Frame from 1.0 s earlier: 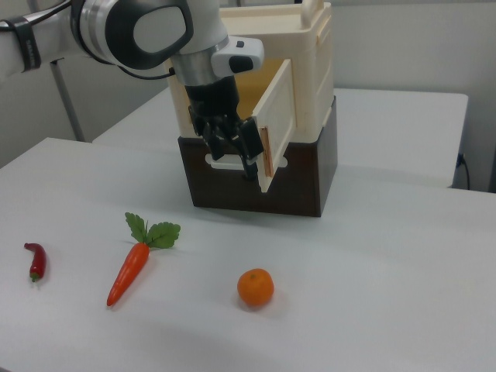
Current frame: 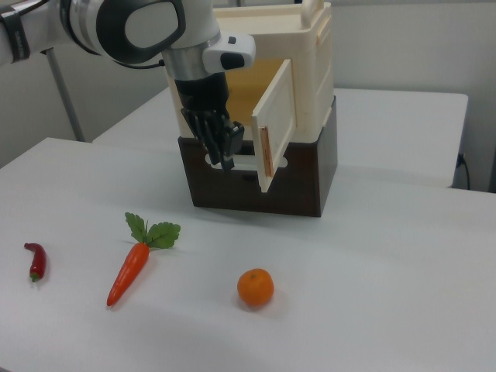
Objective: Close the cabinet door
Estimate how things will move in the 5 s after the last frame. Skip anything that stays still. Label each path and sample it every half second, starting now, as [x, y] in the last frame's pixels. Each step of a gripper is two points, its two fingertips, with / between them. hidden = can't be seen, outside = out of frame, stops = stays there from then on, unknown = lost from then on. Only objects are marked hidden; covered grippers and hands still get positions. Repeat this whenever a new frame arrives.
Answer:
cream cabinet door with orange handle: [277, 122] [277, 122] [277, 122] [277, 122] [277, 122] [277, 122] [277, 122] [275, 122] [269, 122] [263, 121] [260, 120]
gripper: [230, 170]/[218, 163] [221, 171]/[219, 170] [220, 169]/[218, 168] [221, 169]/[219, 168] [232, 169]/[230, 169] [261, 171]/[258, 171] [291, 162]/[288, 163] [302, 158]/[299, 158] [296, 155]/[293, 155] [284, 150]/[282, 150] [280, 149]/[278, 149]

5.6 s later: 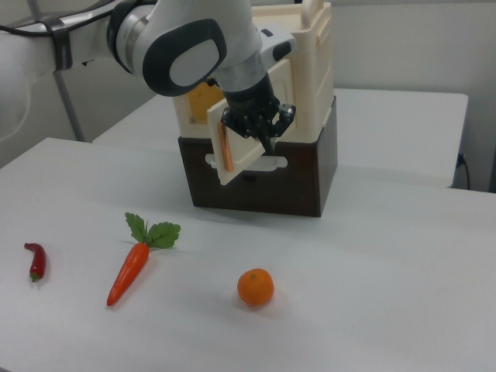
cream cabinet door with orange handle: [256, 119] [252, 118] [247, 115] [238, 108] [236, 102] [237, 96] stops
gripper: [273, 148]/[270, 148] [268, 152]/[263, 152] [242, 143]/[237, 143] [206, 130]/[201, 130] [197, 103]/[190, 103] [210, 95]/[204, 95] [212, 99]/[205, 98] [197, 123]/[190, 122] [193, 169]/[170, 161] [188, 174]/[155, 162] [190, 173]/[155, 161]

